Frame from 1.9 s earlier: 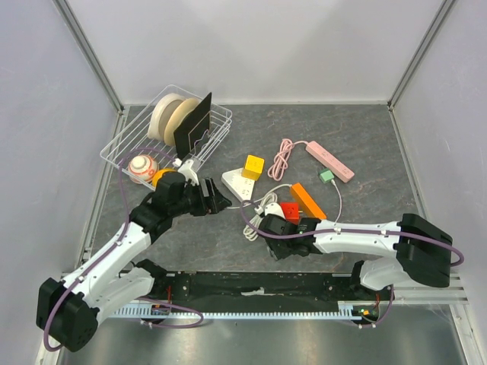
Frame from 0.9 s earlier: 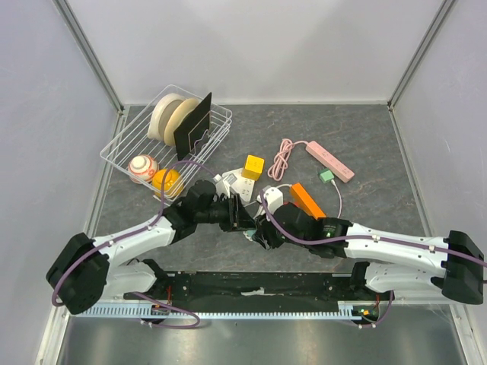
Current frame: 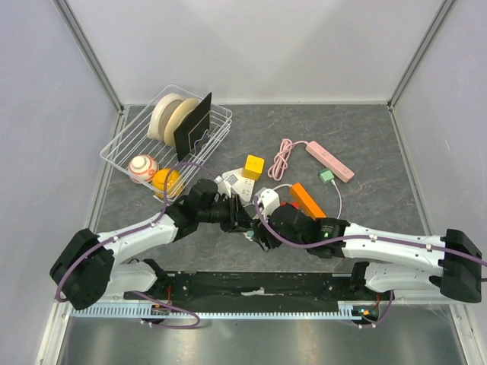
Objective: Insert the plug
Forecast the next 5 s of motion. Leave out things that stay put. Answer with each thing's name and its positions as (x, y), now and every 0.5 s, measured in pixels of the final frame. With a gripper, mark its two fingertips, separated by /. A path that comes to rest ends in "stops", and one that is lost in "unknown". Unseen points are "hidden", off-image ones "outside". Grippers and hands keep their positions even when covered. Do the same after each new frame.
teal plug adapter: (250, 234) hidden (252, 207) (248, 209) (249, 210) hidden (262, 199) (260, 202) (260, 202) (262, 201) (266, 200)
robot's left gripper: (255, 228)/(258, 227) (248, 210)/(252, 207) (249, 209)/(252, 206) (248, 210)/(251, 207) (243, 211)/(252, 202) (221, 172)/(239, 165) (224, 170)/(244, 168) (225, 161)/(245, 161) (230, 167)/(248, 164) (240, 202)/(258, 197) (225, 154)/(240, 150)
robot's right gripper: (253, 237)/(265, 225) (246, 231)/(261, 210) (248, 220)/(257, 206) (247, 218)/(253, 207) (248, 216)/(253, 209) (254, 209)/(261, 203) (261, 201)/(269, 198) (258, 206)/(265, 203) (257, 207)/(264, 203) (261, 207)/(268, 204) (264, 204)/(271, 201)

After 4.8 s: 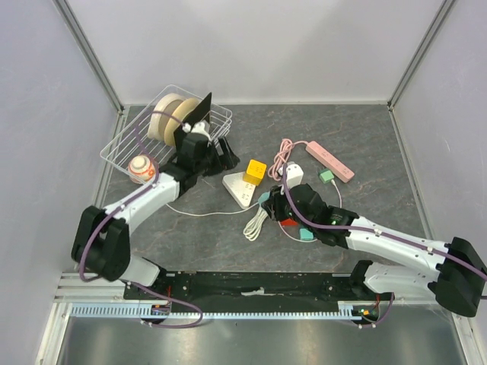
teal plug adapter: (265, 199) (267, 201) (264, 206) (259, 196) (258, 197) (258, 198) (259, 198) (258, 197) (255, 192) hidden (257, 173)
white triangular power strip: (241, 188) (241, 188) (246, 202) (246, 202) (246, 202) (246, 202) (246, 202) (246, 200) (244, 195) (245, 192) (249, 174)
yellow cube adapter: (255, 172) (255, 172) (247, 179) (247, 179) (247, 179) (247, 179) (248, 179) (247, 177) (244, 172) (250, 170) (255, 152)
bundled white cord: (259, 217) (260, 217) (269, 222) stops
robot's left gripper: (219, 168)/(239, 161) (224, 172)/(233, 170) (218, 204)/(227, 202) (215, 199)/(232, 192) (226, 204)/(240, 198) (228, 209)/(240, 203) (230, 208)/(241, 204) (231, 208)/(241, 202) (230, 202)/(239, 196) (230, 195)/(240, 190) (227, 176)/(242, 170)
robot's right gripper: (263, 203)/(271, 201) (266, 205)/(273, 203) (263, 209)/(270, 207) (258, 199)/(265, 196) (256, 200)/(262, 197) (257, 201)/(263, 198) (258, 202)/(264, 199) (257, 203)/(263, 199) (254, 198)/(260, 194) (250, 202)/(266, 193) (297, 161)/(321, 159)

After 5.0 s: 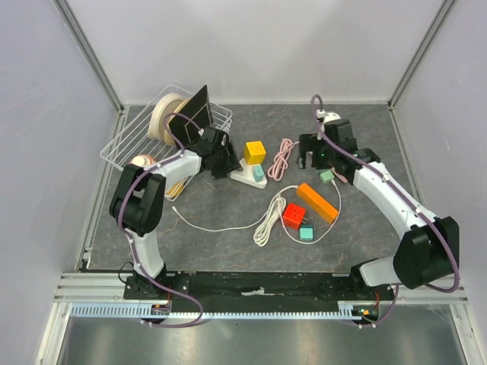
teal plug adapter: (257, 173) (257, 173) (257, 173) (257, 173) hidden hidden (244, 175) stops
white triangular power strip: (249, 174) (249, 174) (249, 174) (248, 174) (245, 173) (241, 172) stops
orange power strip: (317, 202) (317, 202) (317, 204) (313, 205) hidden hidden (248, 214) (246, 220) (241, 228) (253, 222) (260, 228)
bundled white cord: (269, 221) (269, 221) (269, 221) (267, 216) (259, 203) (252, 190) (248, 188) (247, 192) (247, 192) (248, 191) (252, 189)
robot's left gripper: (227, 175)/(241, 169) (217, 171)/(236, 165) (217, 184)/(234, 181) (214, 192)/(231, 189) (212, 191)/(229, 185) (213, 198)/(228, 186) (217, 205)/(230, 193) (222, 214)/(232, 206) (227, 214)/(233, 210) (241, 213)/(245, 210) (248, 220)/(252, 218)
robot's right gripper: (298, 161)/(322, 160) (305, 176)/(327, 177) (303, 204)/(325, 203) (316, 204)/(317, 204) (283, 179)/(288, 177) (247, 211)/(252, 205) (242, 218)/(247, 212) (240, 223)/(244, 217) (234, 232)/(250, 214) (261, 216)/(281, 203) (266, 217)/(286, 206)

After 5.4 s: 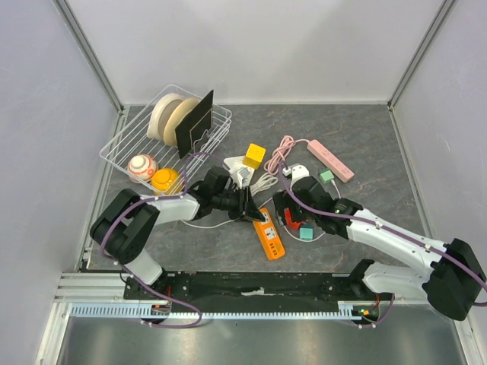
orange power strip: (269, 233) (263, 234) (255, 237) (252, 239) (253, 239) (259, 234) (263, 230) stops
red cube adapter: (293, 217) (294, 217) (294, 217) (294, 217) (295, 217) (293, 212) (289, 206) (273, 200) (265, 203) (259, 205) (258, 203)
robot's left gripper: (259, 221)/(264, 220) (248, 218)/(261, 217) (234, 213)/(254, 213) (222, 215)/(242, 214) (225, 231)/(242, 228) (236, 224)/(251, 222) (230, 210)/(249, 210) (236, 201)/(247, 192) (249, 207)/(256, 195) (256, 208)/(260, 199) (256, 207)/(259, 199)
robot's right gripper: (276, 214)/(298, 205) (284, 212)/(307, 203) (282, 215)/(305, 204) (283, 216)/(304, 204) (282, 214)/(301, 197) (289, 222)/(301, 209) (285, 208)/(297, 196) (271, 210)/(281, 195) (261, 211)/(267, 194) (259, 216)/(263, 197) (258, 217)/(265, 196)

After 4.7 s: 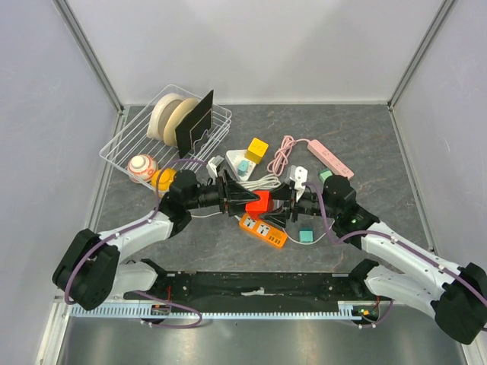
red cube adapter: (259, 205) (257, 202) (250, 198) (246, 197) (244, 195) (249, 194) (260, 200) (254, 217) stops
robot's left gripper: (257, 206)/(259, 199) (251, 203)/(255, 194) (241, 197)/(248, 188) (239, 196)/(247, 187) (238, 195)/(245, 186) (237, 195)/(244, 185) (226, 205)/(240, 194) (217, 213)/(232, 202) stops
robot's right gripper: (259, 215)/(263, 197) (258, 205)/(270, 184) (238, 199)/(262, 186) (239, 199)/(264, 189) (234, 198)/(257, 188) (237, 195)/(254, 187) (256, 206)/(271, 195) (254, 226)/(262, 211) (249, 226)/(256, 211) stops

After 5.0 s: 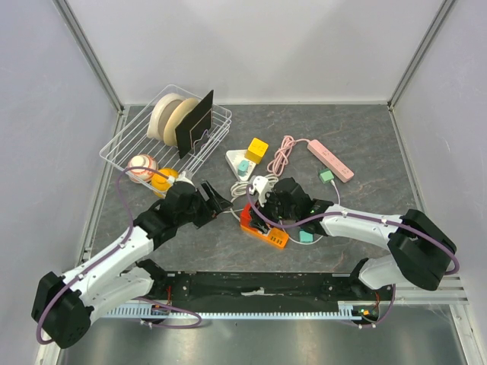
orange power strip: (265, 232) (262, 232) (255, 233) (250, 233) (251, 237) (252, 240) (252, 240) (252, 240) (252, 239) (255, 238) (260, 228)
red cube adapter: (250, 216) (246, 217) (240, 217) (235, 217) (236, 220) (238, 224) (238, 224) (238, 224) (239, 223) (243, 221) (248, 211)
robot's left gripper: (216, 215)/(231, 204) (221, 223)/(235, 213) (221, 226)/(234, 216) (218, 226)/(229, 216) (217, 231)/(228, 222) (216, 231)/(227, 221) (220, 228)/(231, 220) (227, 228)/(235, 223) (228, 228)/(235, 223) (232, 224)/(238, 218) (233, 209)/(242, 203)
robot's right gripper: (250, 224)/(258, 209) (245, 226)/(253, 211) (239, 228)/(246, 213) (233, 228)/(241, 213) (236, 236)/(246, 219) (240, 234)/(255, 216) (241, 226)/(254, 214) (244, 227)/(251, 221) (244, 225)/(250, 220) (242, 223)/(254, 214) (261, 200)/(282, 189)

